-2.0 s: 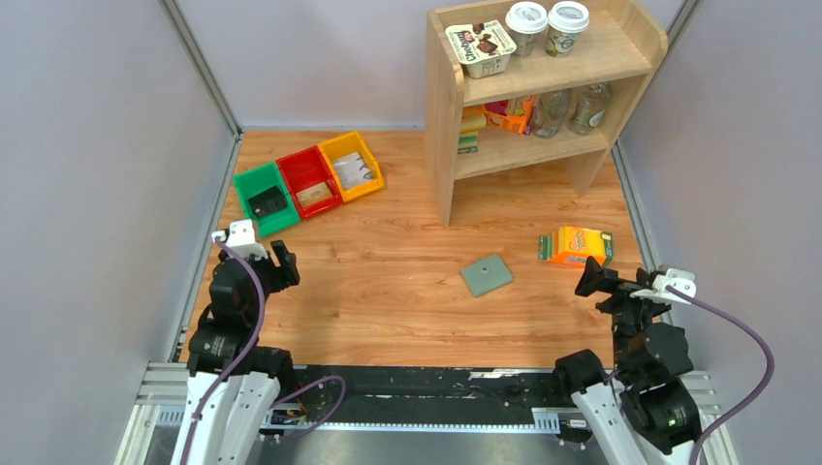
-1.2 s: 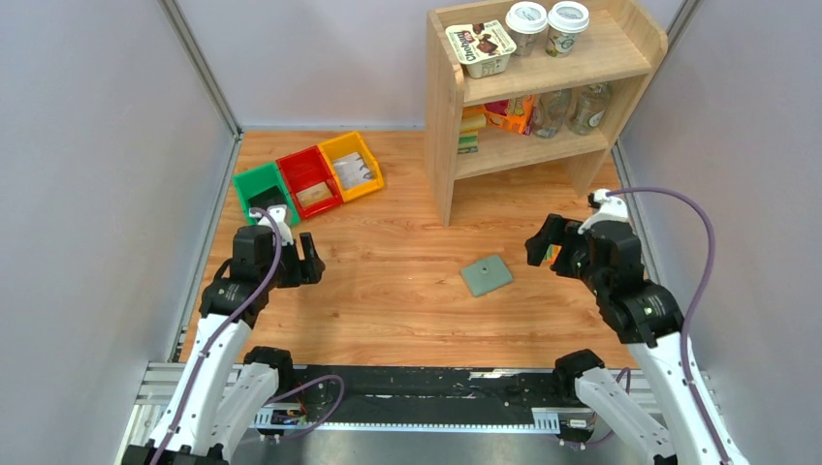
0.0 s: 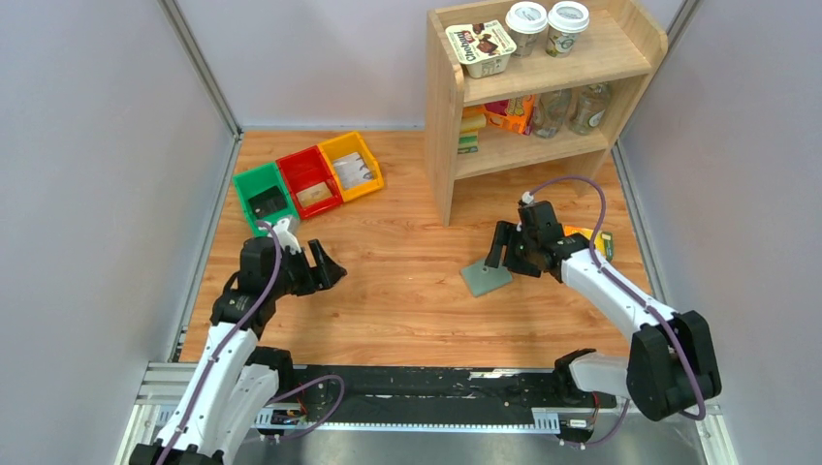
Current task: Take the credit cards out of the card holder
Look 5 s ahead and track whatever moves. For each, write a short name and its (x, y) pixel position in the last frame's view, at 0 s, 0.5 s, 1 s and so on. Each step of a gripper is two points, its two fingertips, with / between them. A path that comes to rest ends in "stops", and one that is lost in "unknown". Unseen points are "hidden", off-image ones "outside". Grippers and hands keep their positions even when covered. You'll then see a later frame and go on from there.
green card holder: (487, 275) (457, 276) (436, 276) (434, 276) (427, 274) (427, 275) (421, 280) (419, 279) stops
robot's left gripper: (322, 276)/(344, 271) (329, 276)/(350, 271) (333, 280)/(354, 275) (336, 285)/(356, 279) (339, 289)/(357, 280) (357, 292)/(375, 283) (366, 293)/(384, 283) (377, 296)/(395, 285) (384, 294)/(402, 282) (398, 281)/(412, 272) (399, 279)/(404, 276)
robot's right gripper: (487, 263)/(512, 268) (463, 273)/(484, 274) (444, 261)/(475, 263) (420, 295)/(448, 292) (423, 285)/(441, 281) (434, 279)/(451, 275) (433, 282)/(447, 279) (428, 278)/(437, 276) (426, 280)/(433, 279) stops

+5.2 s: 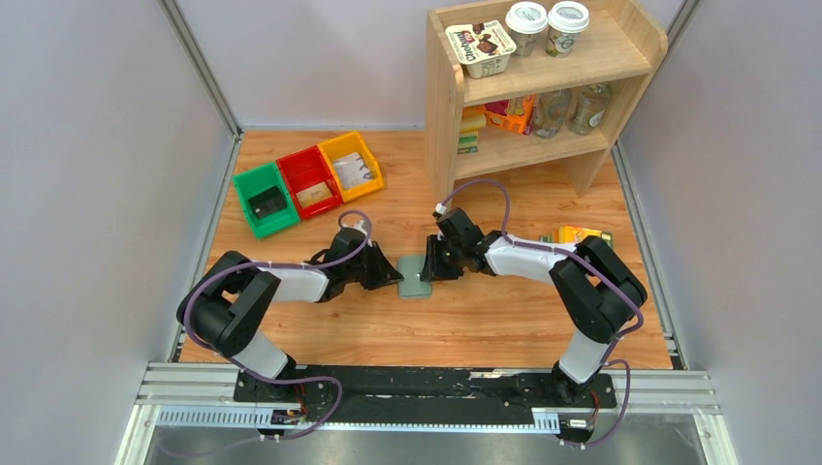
green card holder: (415, 277) (414, 281) (410, 285) (407, 287) (403, 290) (399, 292) (397, 293) (398, 292) (405, 287) (406, 283) (418, 285)
robot's left gripper: (401, 278)/(401, 278) (401, 283)/(401, 283) (396, 287)/(396, 287) (393, 288)/(393, 288) (389, 289)/(389, 289) (385, 294)/(385, 294) (383, 295)/(384, 295) (372, 280)/(393, 275) (361, 274)/(384, 269) (357, 288)/(379, 282) (378, 286)/(394, 282)
robot's right gripper: (423, 279)/(429, 279) (431, 283)/(441, 282) (411, 283)/(423, 281) (409, 284)/(419, 283) (409, 285)/(416, 285) (432, 288)/(435, 287) (432, 287)/(432, 287) (428, 286)/(428, 286) (419, 257)/(419, 257) (428, 260)/(428, 260) (468, 293)/(468, 293)

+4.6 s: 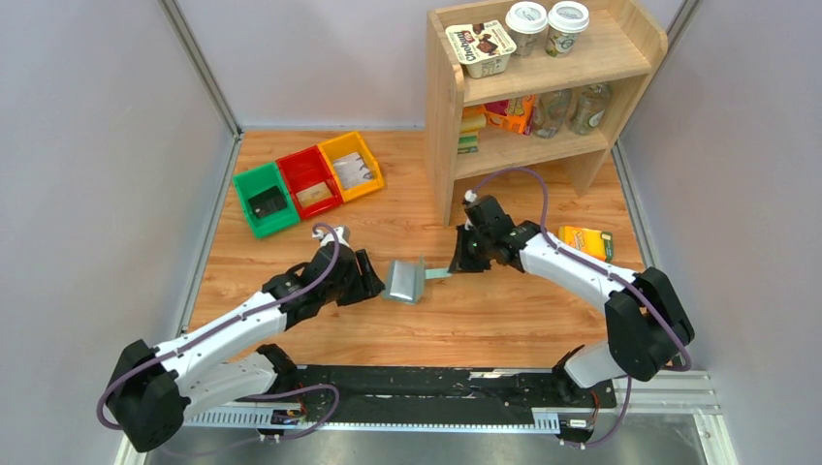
green card holder: (406, 283) (421, 285) stops
robot's left gripper: (364, 291)/(383, 285) (384, 282)/(398, 278) (406, 279)/(413, 278) (438, 285)/(444, 285) (441, 295)/(446, 295) (428, 287)/(438, 286) (391, 282)/(403, 281) (396, 290)/(399, 290) stops
robot's right gripper: (450, 270)/(450, 270) (468, 291)/(468, 291) (469, 291)/(469, 291) (461, 276)/(480, 279) (453, 263)/(458, 264) (441, 284)/(444, 284) (440, 284)/(443, 285) (429, 284)/(434, 286) (420, 283)/(425, 285) (418, 281)/(421, 282) (414, 284)/(417, 285)

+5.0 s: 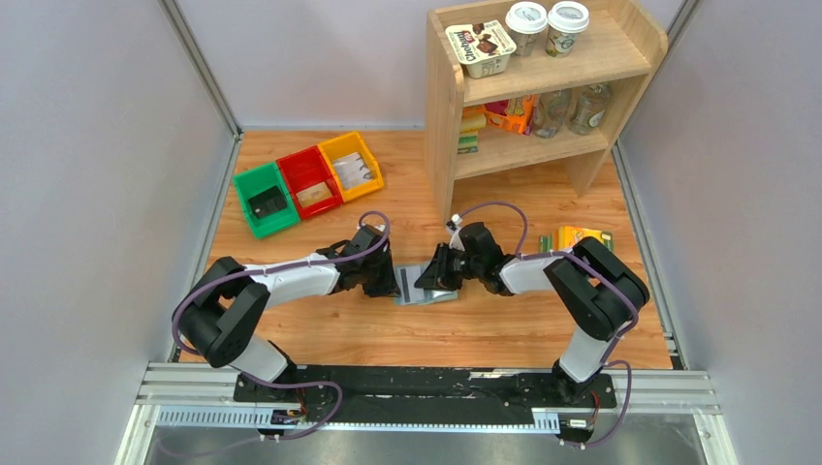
silver credit card: (412, 285) (414, 285) (416, 285) (422, 284) (432, 281) (439, 271) (442, 262) hidden (411, 252) (408, 250) (381, 229)
robot's left gripper: (400, 294)/(400, 294) (398, 295)/(398, 295) (399, 294)/(399, 294) (400, 295)/(400, 295) (400, 295)/(400, 295) (385, 289)/(400, 286) (373, 253)/(395, 246) (385, 249)/(403, 235) (398, 243)/(410, 231) (403, 241)/(403, 241) (372, 227)/(372, 227)
robot's right gripper: (414, 284)/(417, 285) (415, 282)/(417, 283) (419, 283)/(420, 284) (426, 282)/(427, 282) (436, 282)/(436, 282) (452, 274)/(452, 274) (433, 265)/(433, 265) (429, 257)/(429, 257) (419, 258)/(419, 258) (412, 266)/(420, 257) (423, 260)/(462, 236)

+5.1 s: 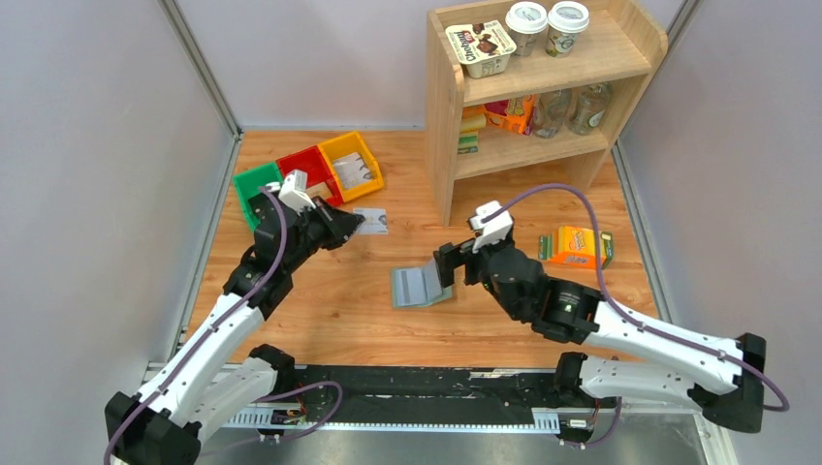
silver credit card: (370, 221) (353, 170) stops
robot's left gripper: (362, 216)/(362, 216) (344, 172)/(344, 172) (350, 156)/(350, 156) (346, 173)/(357, 166) (329, 161)/(345, 152) (335, 230)/(351, 224) (354, 269)/(369, 264) (386, 280)/(401, 275) (394, 283)/(408, 277) (399, 283)/(413, 278) (405, 278)/(409, 276)
robot's right gripper: (435, 253)/(474, 235) (455, 270)/(492, 258) (462, 273)/(499, 262) (462, 273)/(499, 261) (444, 270)/(480, 257) (405, 274)/(424, 265) (419, 285)/(433, 281) (424, 282)/(434, 283) stops

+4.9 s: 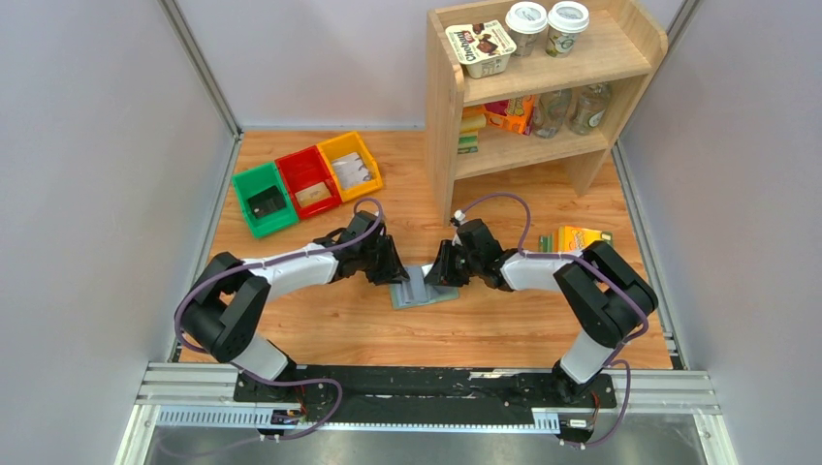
robot's left gripper: (404, 279)/(409, 277) (414, 272)/(418, 271) (415, 274)/(415, 274) (408, 277)/(411, 276) (412, 275)/(422, 273) (411, 280)/(422, 276) (411, 280)/(423, 277) (410, 277)/(422, 275) (411, 275)/(423, 272) (413, 279)/(425, 277) (418, 278)/(428, 276)
robot's right gripper: (425, 281)/(430, 281) (425, 281)/(432, 282) (430, 282)/(444, 285) (443, 286)/(453, 287) (450, 289)/(455, 289) stops

